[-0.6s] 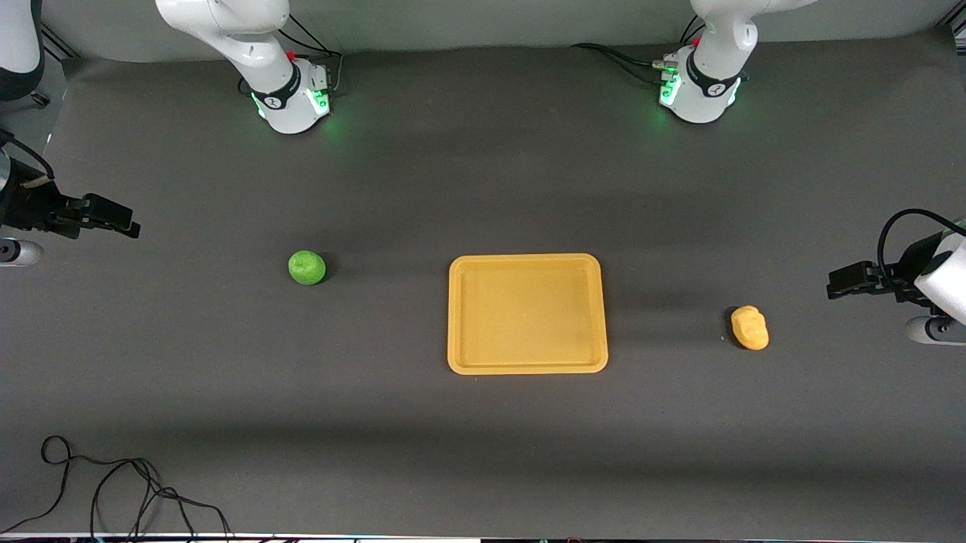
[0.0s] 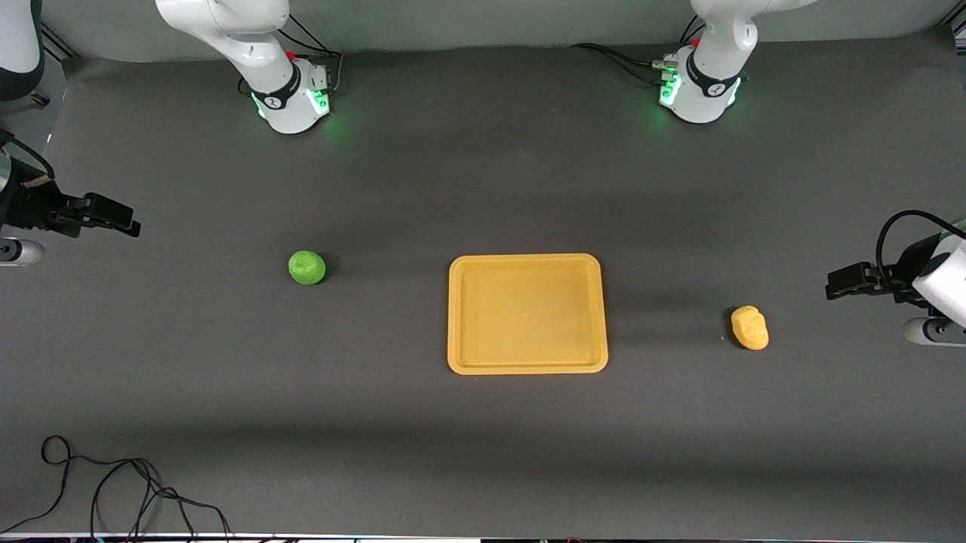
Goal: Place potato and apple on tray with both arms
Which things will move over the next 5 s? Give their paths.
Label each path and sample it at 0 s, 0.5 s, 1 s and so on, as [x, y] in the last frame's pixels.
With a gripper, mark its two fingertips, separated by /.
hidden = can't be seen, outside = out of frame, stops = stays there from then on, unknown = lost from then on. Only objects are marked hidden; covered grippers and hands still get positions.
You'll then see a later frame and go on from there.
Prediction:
yellow potato: [750, 327] [750, 327] [750, 327] [750, 327] [750, 327] [752, 329] [757, 331] [744, 342] [700, 344] hidden hidden
robot's left gripper: [831, 293]/[893, 296] [831, 293]/[893, 296] [828, 296]/[891, 299] [791, 314]/[845, 316] [744, 323]/[789, 325] [740, 323]/[778, 323] [737, 323]/[765, 323] [738, 337]/[766, 334] [632, 322]/[663, 321] [555, 312]/[582, 315] [552, 313]/[579, 317]
robot's right gripper: [82, 231]/[136, 231] [84, 229]/[138, 228] [84, 229]/[139, 229] [84, 230]/[138, 230] [86, 233]/[140, 233] [87, 235]/[141, 234] [87, 235]/[141, 235] [89, 236]/[143, 235] [128, 227]/[183, 222] [197, 199]/[249, 196] [222, 224]/[268, 222]

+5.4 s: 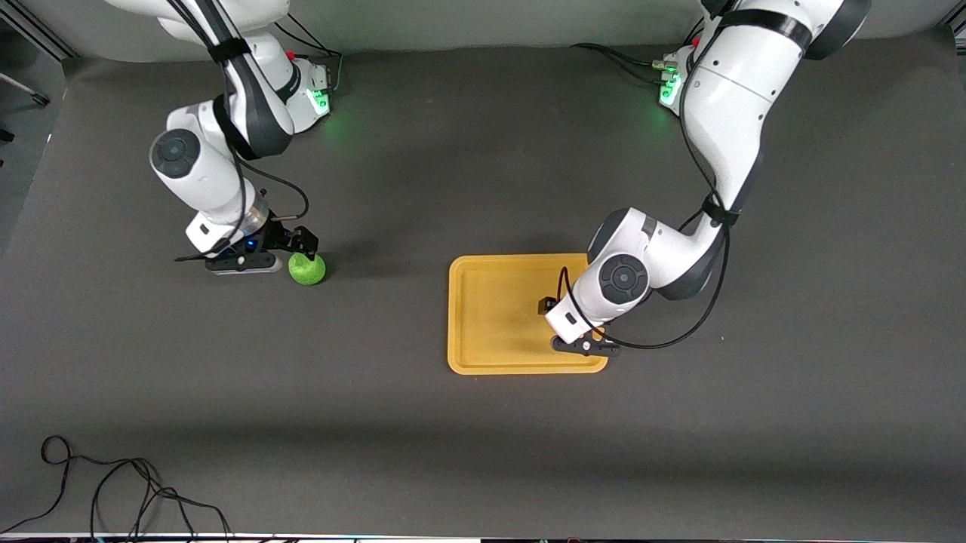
green apple: [306, 267] [306, 267] [305, 269] [287, 277] [341, 288] [435, 298] [495, 310] [511, 316] stops
robot's left gripper: [549, 312]/[588, 317] [617, 317]/[667, 317] [728, 309]/[783, 307] [828, 283]/[890, 284] [820, 282]/[882, 285] [822, 284]/[885, 289] [808, 285]/[869, 291] [811, 279]/[874, 282] [812, 266]/[875, 274] [808, 269]/[871, 279] [803, 275]/[865, 284]
robot's right gripper: [270, 259]/[310, 257] [280, 270]/[317, 269] [290, 272]/[321, 272] [279, 281]/[309, 281] [260, 289]/[298, 288] [396, 304]/[435, 306] [486, 315]/[520, 318] [493, 321]/[524, 323] [489, 319]/[530, 322] [420, 298]/[471, 306] [234, 291]/[294, 287]

